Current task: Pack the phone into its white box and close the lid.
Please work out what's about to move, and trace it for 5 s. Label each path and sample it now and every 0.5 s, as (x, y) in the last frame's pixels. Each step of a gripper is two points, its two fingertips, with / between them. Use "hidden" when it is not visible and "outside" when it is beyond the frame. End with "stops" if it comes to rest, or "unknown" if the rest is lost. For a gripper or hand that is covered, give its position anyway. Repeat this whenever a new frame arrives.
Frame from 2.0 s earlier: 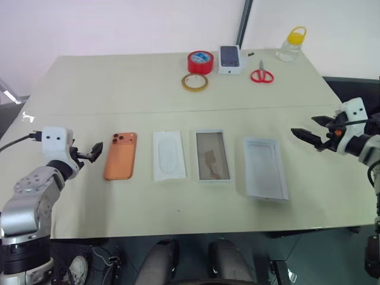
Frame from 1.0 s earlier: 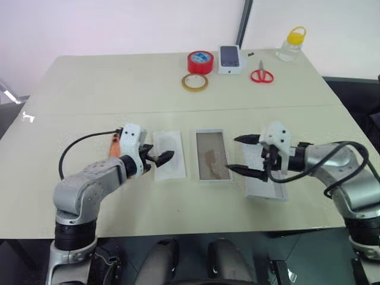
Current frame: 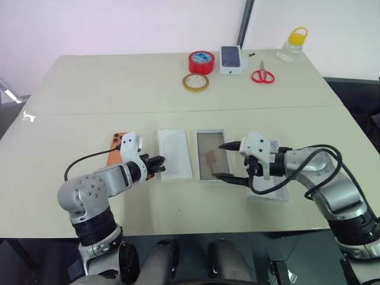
white paper insert tray: (175, 154) (155, 134) (154, 131) (154, 126) (153, 123) (159, 132) (165, 141) (169, 150) (175, 152) (174, 152) (172, 153)
white box base with brown interior: (214, 156) (214, 156) (202, 155) (187, 154) (175, 153) (175, 153) (175, 153) (175, 153) (175, 153) (174, 153) (172, 154)
left gripper: (164, 158)/(165, 168) (146, 138)/(144, 146) (146, 135)/(143, 143) (145, 131)/(142, 138) (144, 128)/(141, 135) (154, 135)/(152, 142) (165, 142)/(162, 148) (170, 147)/(167, 153) (155, 144)/(145, 144) (132, 159)/(112, 150) (122, 156)/(101, 153)
right gripper: (212, 175)/(218, 147) (208, 194)/(211, 168) (196, 187)/(198, 173) (180, 184)/(181, 174) (166, 185)/(166, 168) (176, 178)/(177, 158) (186, 170)/(188, 149) (194, 164)/(197, 141) (183, 154)/(186, 139) (169, 148)/(171, 146) (166, 151)/(167, 149)

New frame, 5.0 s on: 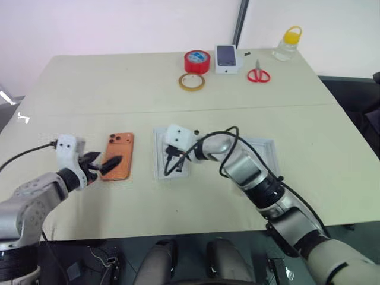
orange phone: (118, 156) (116, 157) (134, 156) (135, 156) (134, 156) (146, 149) (174, 140) (181, 148) stops
white paper insert tray: (172, 153) (172, 152) (177, 151) (177, 151) (177, 151) (179, 151) (183, 150) (183, 150) (183, 150) (183, 150) hidden
white box base with brown interior: (172, 154) (172, 153) (177, 153) (177, 153) (177, 153) (179, 152) (183, 151) stops
left gripper: (122, 156)/(101, 153) (118, 151)/(114, 156) (140, 156)/(136, 161) (141, 154)/(136, 160) (138, 157)/(133, 164) (146, 152)/(141, 158) (173, 143)/(168, 150) (181, 148)/(177, 155) (188, 151)/(183, 157) (187, 151)/(183, 157) (148, 150)/(145, 154)
right gripper: (166, 151)/(167, 149) (137, 162)/(138, 159) (140, 166)/(141, 163) (141, 167)/(142, 165) (141, 168)/(142, 166) (157, 158)/(158, 156) (197, 133)/(198, 131) (205, 133)/(207, 131) (205, 134)/(206, 131) (204, 133)/(205, 131) (205, 144)/(206, 142)

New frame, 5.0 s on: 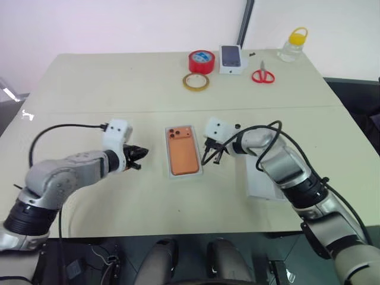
orange phone: (183, 151) (185, 151) (214, 158) (231, 164) (230, 163) (230, 163) (230, 163) (228, 162) (226, 162) stops
white box base with brown interior: (184, 152) (186, 152) (216, 158) (232, 164) (232, 163) (231, 163) (231, 163) (229, 163) (227, 162) stops
white box lid with orange phone picture: (267, 169) (266, 169) (272, 172) (280, 175) (281, 175) (281, 175) (281, 175) (279, 163) (237, 142) (183, 143) (201, 154)
left gripper: (148, 150)/(145, 154) (169, 154)/(167, 156) (198, 161)/(196, 163) (214, 167)/(211, 169) (213, 164)/(211, 166) (207, 161)/(204, 163) (200, 156)/(198, 157) (197, 159)/(195, 161) (179, 146)/(178, 148) (173, 136)/(171, 137) (195, 151)/(193, 153)
right gripper: (205, 144)/(206, 142) (198, 154)/(199, 151) (225, 161)/(226, 158) (241, 166)/(242, 164) (242, 167)/(243, 165) (255, 161)/(255, 159) (254, 167)/(254, 166) (253, 160)/(254, 158) (221, 137)/(223, 135) (181, 126)/(184, 124) (213, 127)/(214, 125)

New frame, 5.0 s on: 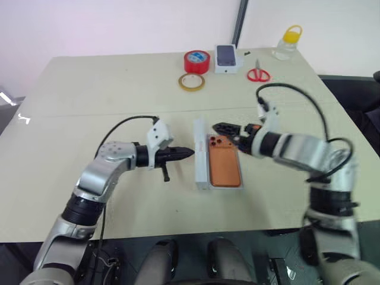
white box lid with orange phone picture: (201, 154) (217, 164) (219, 164) (221, 164) (227, 160) (227, 159) stops
left gripper: (195, 151)/(193, 153) (210, 151)/(208, 153) (180, 156)/(179, 158) (198, 158)/(196, 160) (206, 150)/(204, 152) (207, 148)/(206, 150) (208, 150)/(207, 152) (211, 152)/(209, 154) (212, 153)/(210, 155) (209, 159)/(207, 160) (210, 157)/(208, 159)
right gripper: (213, 127)/(214, 125) (243, 141)/(245, 138) (244, 153)/(245, 150) (241, 158)/(242, 156) (244, 158)/(245, 155) (244, 157)/(245, 154) (245, 155)/(246, 153) stops

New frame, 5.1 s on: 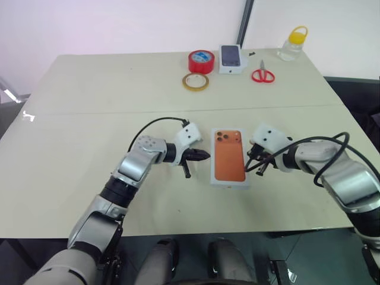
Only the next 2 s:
left gripper: (210, 156)/(208, 157) (211, 156)/(210, 157) (220, 127)/(218, 129) (188, 134)/(186, 136) (147, 131)/(145, 133)
right gripper: (247, 154)/(248, 152) (247, 157)/(248, 155) (246, 170)/(248, 168) (254, 155)/(255, 154) (267, 132)/(269, 131)

